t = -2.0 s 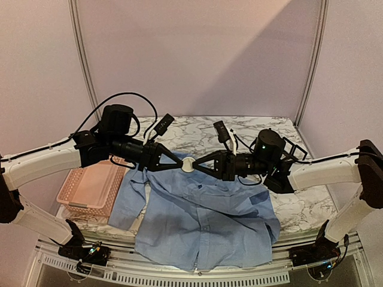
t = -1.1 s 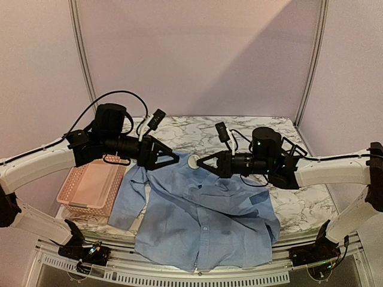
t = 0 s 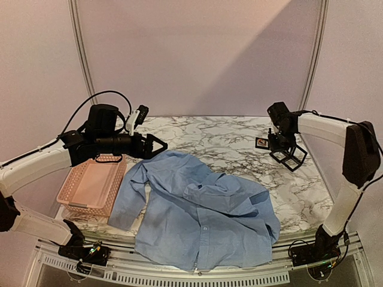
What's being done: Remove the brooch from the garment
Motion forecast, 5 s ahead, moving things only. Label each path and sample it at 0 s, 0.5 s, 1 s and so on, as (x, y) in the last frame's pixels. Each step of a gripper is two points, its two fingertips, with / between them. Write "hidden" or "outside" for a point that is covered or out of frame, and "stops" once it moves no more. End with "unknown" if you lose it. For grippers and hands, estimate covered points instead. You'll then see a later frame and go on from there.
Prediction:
robot's left gripper: (152, 143)/(167, 146) (152, 144)/(167, 147) (153, 144)/(167, 147) (153, 144)/(167, 147) (153, 145)/(168, 148) (153, 145)/(168, 148) (161, 153)/(176, 157) (179, 176)/(192, 180) (188, 184)/(199, 189) (191, 188)/(202, 194) (193, 193)/(206, 200)
robot's right gripper: (279, 147)/(280, 147) (285, 151)/(286, 151) (285, 151)/(285, 150) (283, 151)/(283, 151) (279, 152)/(283, 150) (272, 151)/(280, 148) (256, 140)/(267, 140) (230, 164)/(239, 163) (224, 180)/(226, 179) (225, 211)/(226, 211) (223, 220)/(223, 220)

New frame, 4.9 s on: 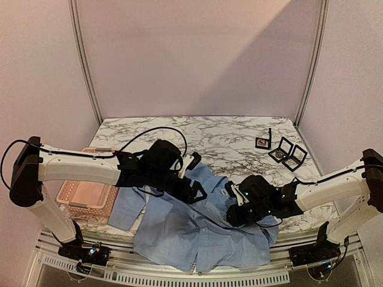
robot's left gripper: (191, 190)/(206, 197) (190, 213)/(197, 218) (191, 219)/(195, 222) (192, 221)/(195, 223) (193, 221)/(195, 223) (193, 222)/(195, 223) (191, 218)/(197, 221) (182, 196)/(198, 204) (197, 180)/(208, 187) (205, 195)/(212, 199) (210, 198)/(216, 200)
robot's right gripper: (223, 219)/(223, 219) (226, 216)/(227, 216) (215, 198)/(224, 196) (204, 208)/(211, 205) (201, 216)/(206, 214) (201, 220)/(208, 215) (204, 211)/(205, 210) (210, 207)/(211, 207) (212, 195)/(212, 195) (217, 190)/(217, 190) (216, 184)/(217, 184)

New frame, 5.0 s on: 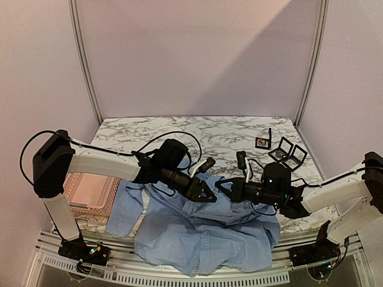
robot's left gripper: (210, 198)/(216, 200) (217, 200)/(217, 200) (217, 210)/(217, 210) (215, 217)/(216, 217) (208, 198)/(214, 202) (194, 197)/(207, 204) (197, 208)/(203, 211) (201, 211)/(201, 211) (201, 211)/(201, 211) (201, 211)/(201, 211) (193, 194)/(204, 200)
robot's right gripper: (216, 184)/(216, 184) (214, 185)/(216, 185) (217, 190)/(225, 189) (221, 212)/(230, 210) (226, 210)/(228, 210) (232, 223)/(233, 223) (223, 210)/(231, 210) (216, 212)/(223, 210) (216, 212)/(222, 211) (219, 214)/(220, 213) (224, 204)/(225, 204)

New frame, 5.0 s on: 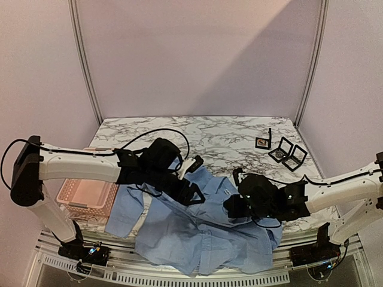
green and orange brooch: hidden hidden hidden hidden hidden (214, 195) (215, 197) (216, 199) (216, 200) (218, 198) (211, 205)
robot's left gripper: (193, 194)/(204, 200) (204, 178)/(215, 186) (209, 182)/(218, 187) (215, 190)/(217, 190) (213, 194)/(214, 194) (212, 200)/(212, 201) (211, 201)/(211, 202) (212, 202)/(212, 203) (212, 202)/(212, 203) (211, 199)/(213, 203) (206, 176)/(212, 187)
robot's right gripper: (224, 204)/(225, 204) (223, 188)/(224, 188) (223, 182)/(223, 182) (220, 182)/(221, 182) (223, 185)/(228, 185) (216, 188)/(219, 187) (215, 193)/(217, 193) (216, 191)/(218, 191) (215, 193)/(216, 193) (217, 190)/(217, 190) (222, 179)/(222, 178)

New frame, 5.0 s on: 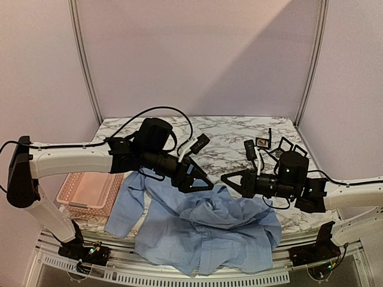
blue button-up shirt: (199, 219) (199, 219) (199, 219) (199, 219) (199, 219) (199, 218) (198, 213) (197, 211) stops
robot's left gripper: (206, 176)/(212, 186) (203, 173)/(211, 182) (183, 189)/(200, 194) (189, 159)/(211, 168) (190, 171)/(207, 179) (189, 173)/(189, 173) (183, 146)/(183, 146) (183, 145)/(183, 145) (182, 142)/(182, 142) stops
robot's right gripper: (222, 178)/(222, 178) (217, 183)/(219, 183) (219, 195)/(232, 194) (223, 192)/(239, 192) (227, 193)/(243, 194) (231, 194)/(248, 195) (224, 188)/(240, 190) (220, 186)/(229, 186) (216, 189)/(227, 190) (216, 191)/(226, 192) (218, 191)/(218, 191)

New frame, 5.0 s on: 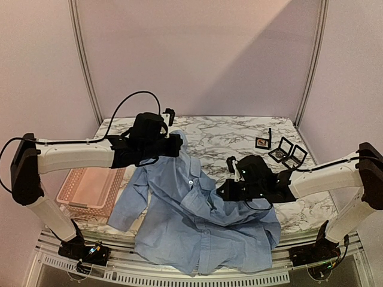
blue button-up shirt: (197, 210) (203, 199) (204, 197) (203, 206) (203, 206) (203, 206) (203, 207) (203, 208) stops
green and orange brooch: (209, 204) (218, 164) (223, 149) (221, 161) (221, 161) (222, 162) (222, 163) (221, 166) (220, 170) hidden hidden
robot's left gripper: (181, 141)/(181, 141) (171, 118)/(171, 118) (165, 123)/(165, 123) (160, 133)/(178, 133) (182, 139)/(200, 138) (211, 161)/(219, 160) (207, 180)/(211, 180) (205, 187)/(209, 188) (204, 191)/(208, 191) stops
robot's right gripper: (218, 191)/(218, 191) (230, 132)/(230, 132) (241, 125)/(241, 125) (230, 135)/(246, 133) (220, 154)/(232, 153) (221, 172)/(231, 172) (225, 171)/(237, 171) (221, 160)/(231, 158) (218, 167)/(229, 163) (216, 170)/(227, 166) (214, 171)/(226, 166)

